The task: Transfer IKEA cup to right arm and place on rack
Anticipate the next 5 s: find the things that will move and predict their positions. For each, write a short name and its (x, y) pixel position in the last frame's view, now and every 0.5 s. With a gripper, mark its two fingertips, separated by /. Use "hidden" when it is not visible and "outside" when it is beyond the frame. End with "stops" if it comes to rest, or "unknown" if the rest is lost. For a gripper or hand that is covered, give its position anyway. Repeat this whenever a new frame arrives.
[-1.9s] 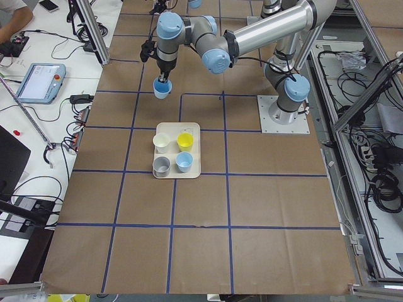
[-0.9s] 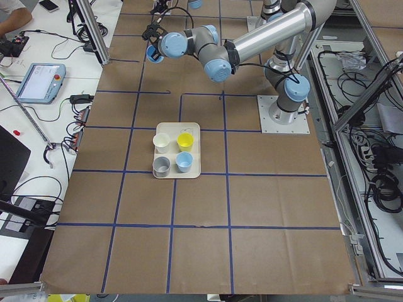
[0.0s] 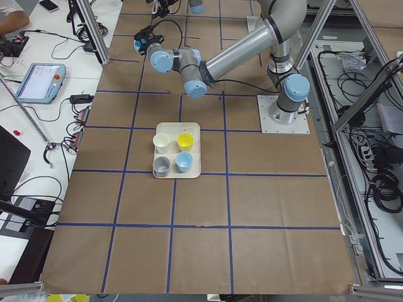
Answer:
light blue cup: (141, 44) (155, 36) (167, 29) (170, 25) stops
robot's left gripper: (148, 41)/(148, 41) (160, 36)/(160, 36) (176, 26)/(177, 26) (181, 22)/(182, 22) (176, 25)/(177, 24) stops
robot's right gripper: (146, 3)/(152, 17) (146, 1)/(151, 15) (145, 5)/(149, 19) (146, 7)/(151, 23) (152, 2)/(156, 18) (163, 3)/(168, 20) (164, 5)/(169, 22) (164, 10)/(169, 28) (164, 10)/(169, 27) (161, 10)/(166, 28) (161, 13)/(165, 30)

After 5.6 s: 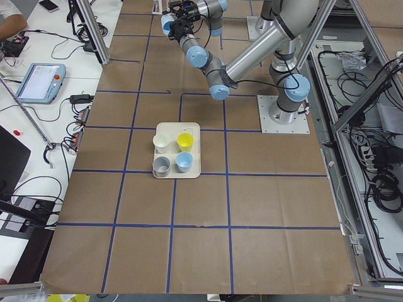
light blue cup: (168, 25) (168, 25) (168, 25) (168, 25) (168, 25) (168, 25) (168, 21) (165, 12) (160, 4) hidden hidden
robot's left gripper: (176, 23)/(176, 23) (176, 23)/(176, 23) (176, 23)/(176, 22) (176, 23)/(176, 22) (175, 22)/(177, 21) (169, 27)/(181, 18) (162, 38)/(175, 25) (154, 56)/(164, 40) (150, 71)/(154, 54) (151, 71)/(153, 54) (159, 69)/(159, 54)
robot's right gripper: (163, 15)/(167, 32) (164, 16)/(169, 33) (164, 16)/(168, 32) (163, 18)/(167, 31) (164, 19)/(167, 32) (163, 19)/(167, 31) (163, 17)/(167, 30) (158, 3)/(160, 15) outside/(154, 2) outside outside

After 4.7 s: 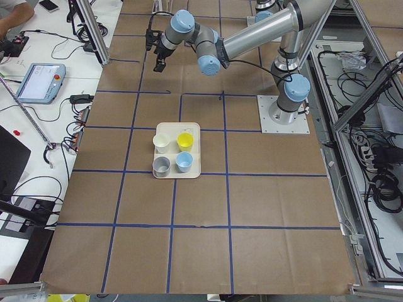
robot's left gripper: (154, 71)/(155, 55) (164, 66)/(164, 51) (178, 57)/(176, 43) (186, 56)/(184, 43) stops

